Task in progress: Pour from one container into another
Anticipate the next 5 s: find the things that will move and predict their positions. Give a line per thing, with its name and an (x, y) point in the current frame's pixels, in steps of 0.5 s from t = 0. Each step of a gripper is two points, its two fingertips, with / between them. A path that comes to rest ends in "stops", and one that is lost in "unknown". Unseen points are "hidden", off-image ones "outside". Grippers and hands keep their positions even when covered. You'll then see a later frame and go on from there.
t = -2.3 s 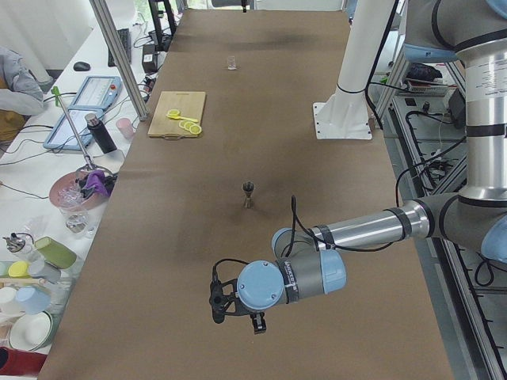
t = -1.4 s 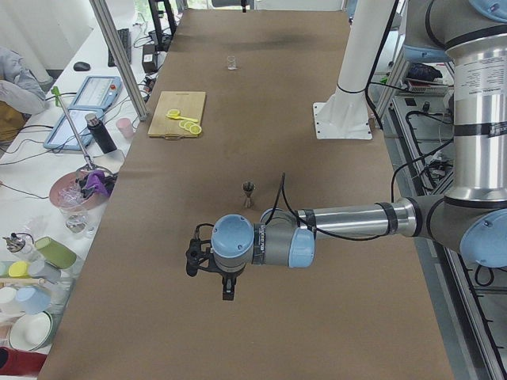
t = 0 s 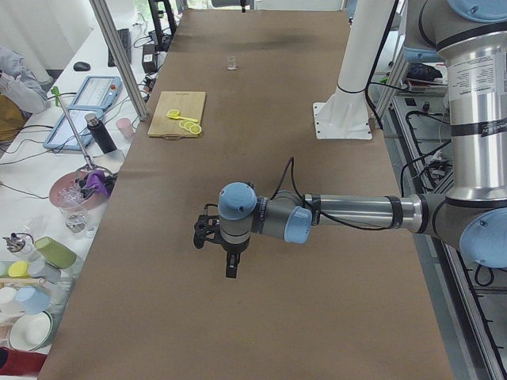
robot's left gripper: (233, 272)/(237, 245) (234, 272)/(239, 246) (240, 272)/(245, 246) (244, 273)/(248, 246) (244, 273)/(248, 246) (244, 272)/(248, 246) (243, 258)/(247, 232) (229, 237)/(237, 212) (221, 217)/(232, 195) (225, 207)/(237, 186) (231, 191)/(245, 175)
robot's right gripper: (245, 14)/(246, 8) (245, 14)/(246, 7) (244, 14)/(245, 7) (242, 13)/(243, 7) (235, 12)/(235, 7) (230, 15)/(226, 11) (230, 22)/(223, 18) (232, 29)/(223, 25) (238, 31)/(227, 28) (247, 35)/(235, 32) (250, 39)/(236, 36)

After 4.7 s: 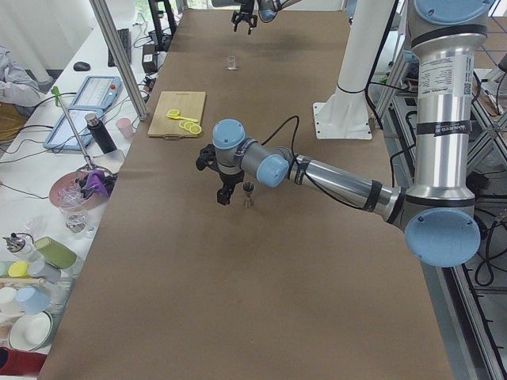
robot's left gripper: (228, 203)/(240, 183) (234, 183)/(250, 171) (253, 173)/(271, 164) (260, 171)/(280, 165) (267, 174)/(284, 162) (273, 174)/(287, 159) (282, 173)/(294, 157) (289, 176)/(299, 161) (297, 182)/(305, 167) (293, 188)/(299, 172) (282, 191)/(287, 175)
robot's right gripper: (249, 36)/(236, 33) (246, 41)/(233, 38) (240, 50)/(226, 47) (240, 56)/(226, 54) (240, 59)/(226, 56) (238, 61)/(224, 59) (238, 63)/(225, 61) (238, 65)/(226, 63) (238, 66)/(227, 65) (238, 67)/(229, 66) (235, 63)/(227, 62)

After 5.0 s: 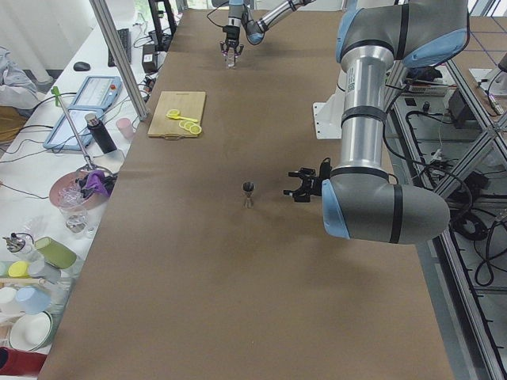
small clear glass cup: (231, 60) (226, 54) (221, 48) (217, 44) (214, 42) (215, 42) (215, 41) (214, 37) (217, 36) (220, 36) (222, 37)
metal jigger: (248, 195) (248, 195) (248, 195) (248, 195) (248, 193) (247, 182) (247, 163) (244, 119) (236, 104) (227, 96) (224, 93)
robot's left gripper: (283, 191)/(288, 175) (272, 197)/(274, 180) (263, 199)/(262, 182) (250, 202)/(247, 186) (243, 203)/(240, 190) (240, 197)/(239, 194) (240, 166)/(239, 163) (237, 121)/(237, 118) (234, 105)/(234, 103) (227, 96)/(227, 94) (214, 99)/(215, 97)
robot's right gripper: (235, 64)/(227, 62) (231, 58)/(223, 57) (225, 52)/(218, 51) (221, 49)/(213, 47) (219, 47)/(211, 45) (219, 47)/(211, 45) (220, 47)/(212, 45) (219, 43)/(211, 41) (222, 37)/(213, 36) (225, 37)/(216, 35) (229, 40)/(220, 39)

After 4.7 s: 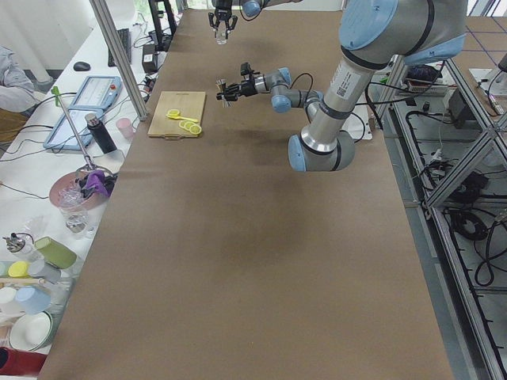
small clear glass cup: (222, 36) (222, 38) (222, 40) (222, 42) (222, 47) (223, 53) (225, 55) (230, 54) stops
metal jigger: (223, 93) (224, 93) (225, 92) (226, 92) (234, 89) (243, 86) (245, 83) (242, 83) (238, 82) stops
robot's left gripper: (219, 98)/(219, 96) (214, 99)/(215, 97) (214, 95)/(215, 93) (219, 96)/(220, 94) (227, 97)/(228, 95) (241, 89)/(242, 88) (239, 87)/(240, 85) (231, 87)/(233, 85) stops
robot's right gripper: (226, 40)/(217, 39) (230, 39)/(220, 38) (230, 40)/(221, 40) (227, 46)/(218, 46) (225, 54)/(215, 54) (228, 60)/(218, 60) (230, 61)/(220, 61) (236, 57)/(226, 58) (241, 56)/(231, 57) stops

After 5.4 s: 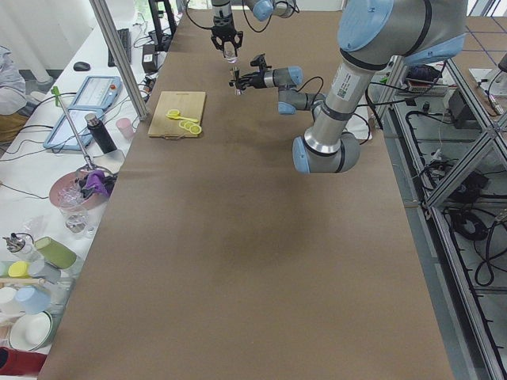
small clear glass cup: (230, 54) (230, 53) (230, 52) (231, 51) (232, 53) (234, 56) (235, 57) (234, 56) (233, 55) (229, 47) (224, 35)
robot's right gripper: (237, 57)/(227, 59) (236, 58)/(226, 59) (237, 56)/(227, 57) (237, 54)/(228, 56) (239, 56)/(230, 58) (242, 56)/(233, 59) (242, 58)/(233, 61) (242, 59)/(233, 62) (240, 57)/(231, 60) (236, 51)/(227, 54) (229, 38)/(219, 40)

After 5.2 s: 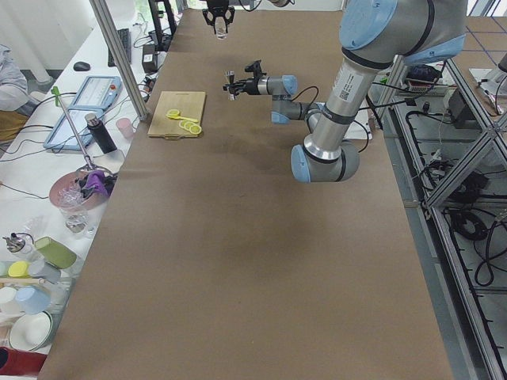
small clear glass cup: (221, 30) (220, 29) (220, 29) (228, 32) (235, 35) (239, 42) (243, 50) (246, 61) (249, 67) stops
metal jigger: (231, 85) (234, 94) (236, 103) (233, 132) (231, 158) (229, 176) (229, 190) (230, 194) (233, 198) (236, 199) (239, 199)
robot's left gripper: (224, 88)/(226, 87) (226, 91)/(228, 89) (229, 107)/(231, 105) (231, 137)/(233, 135) (222, 163)/(224, 160) (220, 184)/(221, 181) (220, 195)/(220, 192) (222, 200)/(222, 196) (225, 203)/(225, 199) (228, 204)/(228, 200) (232, 204)/(231, 197)
robot's right gripper: (227, 34)/(217, 35) (223, 32)/(214, 32) (226, 34)/(216, 34) (233, 37)/(224, 37) (241, 39)/(232, 39) (244, 45)/(235, 44) (248, 55)/(240, 54) (251, 67)/(243, 67) (254, 71)/(246, 70) stops

